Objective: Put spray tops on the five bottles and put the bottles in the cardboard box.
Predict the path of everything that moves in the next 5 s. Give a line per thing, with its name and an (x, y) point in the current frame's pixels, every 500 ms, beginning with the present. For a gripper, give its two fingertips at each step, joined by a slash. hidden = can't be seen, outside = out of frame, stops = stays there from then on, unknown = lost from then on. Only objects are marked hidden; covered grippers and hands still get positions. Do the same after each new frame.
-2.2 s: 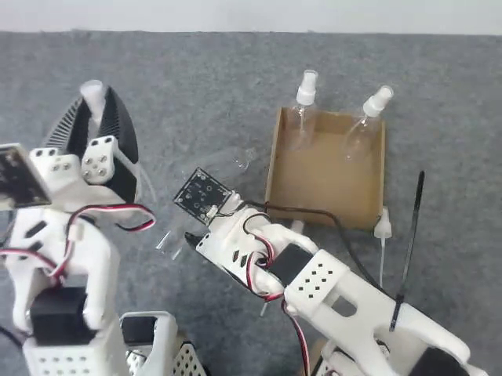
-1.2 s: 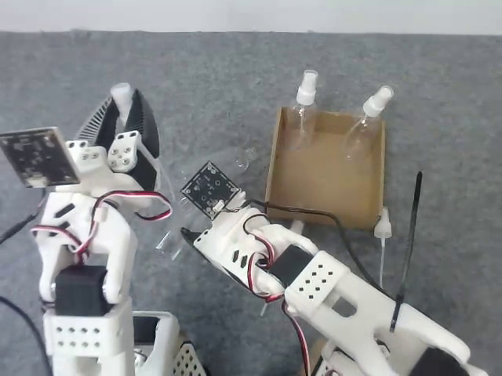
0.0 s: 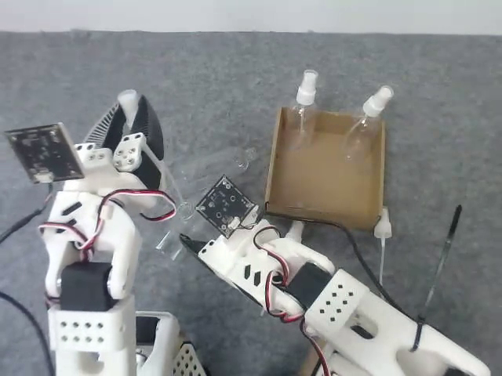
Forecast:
white spray top with tube: (151, 149) (188, 172) (201, 179) (215, 181) (228, 162) (242, 143) (246, 135) (237, 144) (242, 148) (280, 132) (300, 123)
clear plastic bottle: (200, 230) (210, 211) (215, 209) (221, 203) (233, 186) (245, 169) (250, 162) (243, 169) (248, 172) (282, 156) (300, 147)
left gripper: (120, 102)/(143, 96) (163, 139)/(187, 135) (155, 127)/(183, 126) (151, 122)/(183, 124) (161, 143)/(199, 147) (172, 164)/(214, 170) (185, 178)/(229, 189) (202, 181)/(246, 204) (212, 183)/(255, 209) (211, 183)/(248, 199) (211, 183)/(230, 191)
right gripper: (180, 234)/(210, 211) (189, 217)/(223, 192) (195, 210)/(228, 186) (201, 200)/(236, 178) (213, 181)/(249, 161) (224, 161)/(262, 143) (228, 154)/(267, 137) (222, 166)/(259, 148) (229, 171)/(264, 153) (264, 155)/(300, 142) (280, 137)/(319, 128)

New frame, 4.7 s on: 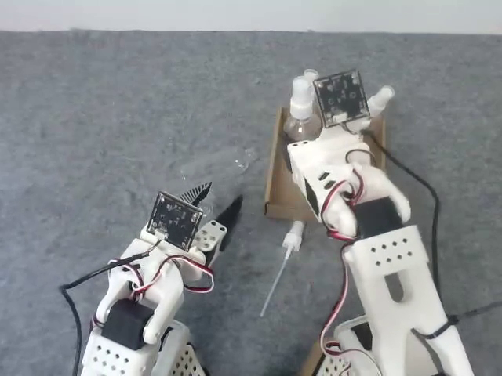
white spray top with tube: (302, 117) (299, 127) (295, 128) (298, 132) (297, 136) (295, 140) (296, 140) (298, 140) (300, 139) hidden hidden
clear plastic bottle: (303, 143) (299, 150) (294, 150) (296, 153) (295, 156) (294, 160) (294, 161) (295, 161) (296, 161) hidden hidden
left gripper: (211, 183)/(242, 195) (212, 184)/(223, 188) stops
right gripper: (284, 143)/(322, 133) (278, 132)/(318, 125) (274, 132)/(315, 125) (278, 137)/(315, 130) (278, 141)/(314, 134) (276, 145)/(313, 138) (278, 145)/(315, 138) (280, 145)/(318, 137) (281, 141)/(320, 133) (279, 131)/(320, 124) (278, 121)/(320, 114)

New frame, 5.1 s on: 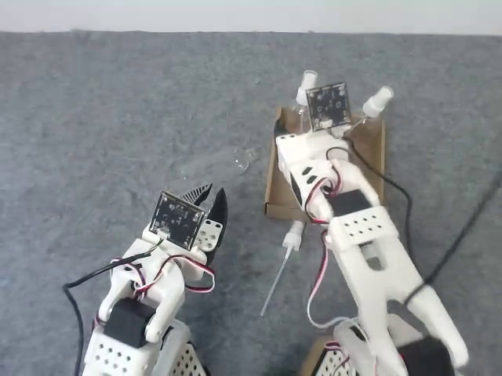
clear plastic bottle: (218, 165) (218, 165) (218, 165) (218, 165) (218, 165) (217, 162) (218, 146) (266, 149) (369, 212) (408, 230) (409, 227)
left gripper: (212, 184)/(223, 188) (188, 181)/(198, 183) (165, 177)/(174, 178) (163, 199)/(189, 205) (176, 176)/(207, 194) (196, 157)/(221, 179) (201, 156)/(220, 173) (240, 168)/(259, 187) (333, 222)/(347, 243) (386, 231)/(399, 254) (391, 221)/(410, 248)
right gripper: (278, 119)/(320, 112) (273, 166)/(310, 155) (268, 213)/(300, 198) (276, 251)/(304, 233) (334, 251)/(362, 237) (369, 249)/(398, 237) (382, 250)/(411, 239) (434, 250)/(463, 250) (475, 243)/(500, 248) outside outside

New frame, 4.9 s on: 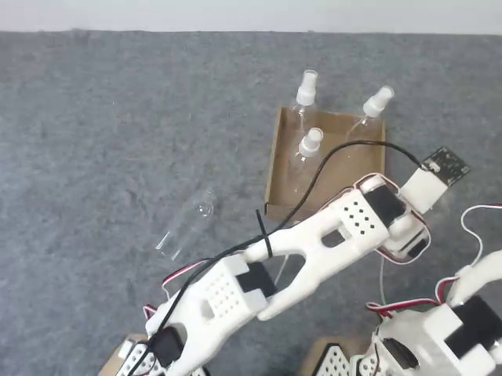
left gripper: (392, 223)/(409, 249) (386, 210)/(413, 246) (355, 143)/(390, 174) (263, 150)/(304, 175) (208, 166)/(250, 187) (190, 191)/(230, 212) (187, 207)/(225, 226) (190, 209)/(227, 224) (187, 209)/(224, 221) (182, 206)/(218, 217) (192, 204)/(228, 217)

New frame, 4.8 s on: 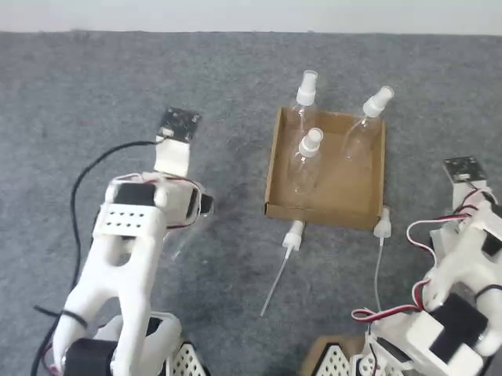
white spray top with tube: (283, 265) (283, 265) (283, 265) (283, 265) (283, 265) (283, 265) (283, 265) (274, 264) (260, 262) hidden hidden
left gripper: (174, 199)/(212, 208) (220, 212)/(252, 230) (254, 218)/(281, 240) (273, 224)/(297, 246) (279, 227)/(302, 249) (280, 226)/(303, 248) (281, 228)/(303, 249) (281, 232)/(297, 248) (267, 231)/(278, 243) (234, 226)/(246, 234) (216, 217)/(229, 224)

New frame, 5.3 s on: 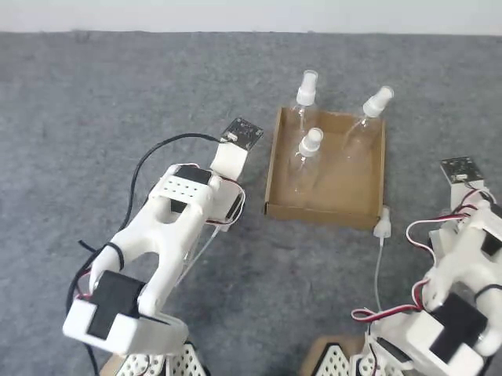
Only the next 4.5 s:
clear plastic bottle: hidden hidden hidden hidden hidden hidden (276, 193) (252, 209) (226, 222) (221, 223)
white spray top with tube: (206, 244) (202, 241) (197, 232) (193, 234) (182, 222) (164, 198) (147, 173) (132, 160) (146, 144) (177, 146)
left gripper: (220, 209)/(233, 216) (217, 208)/(235, 216) (214, 197)/(233, 205) (211, 195)/(227, 203) (192, 183)/(210, 189) (163, 158)/(184, 162) (135, 133)/(159, 134) (103, 110)/(130, 105) (111, 90)/(136, 82) (149, 96)/(171, 90)
right gripper: (444, 240)/(471, 237) (442, 241)/(468, 238) (442, 240)/(468, 236) (443, 231)/(469, 225) (407, 223)/(433, 212) (346, 218)/(374, 204) (284, 213)/(315, 195) (236, 223)/(266, 202) (208, 228)/(238, 208) (199, 226)/(231, 205)

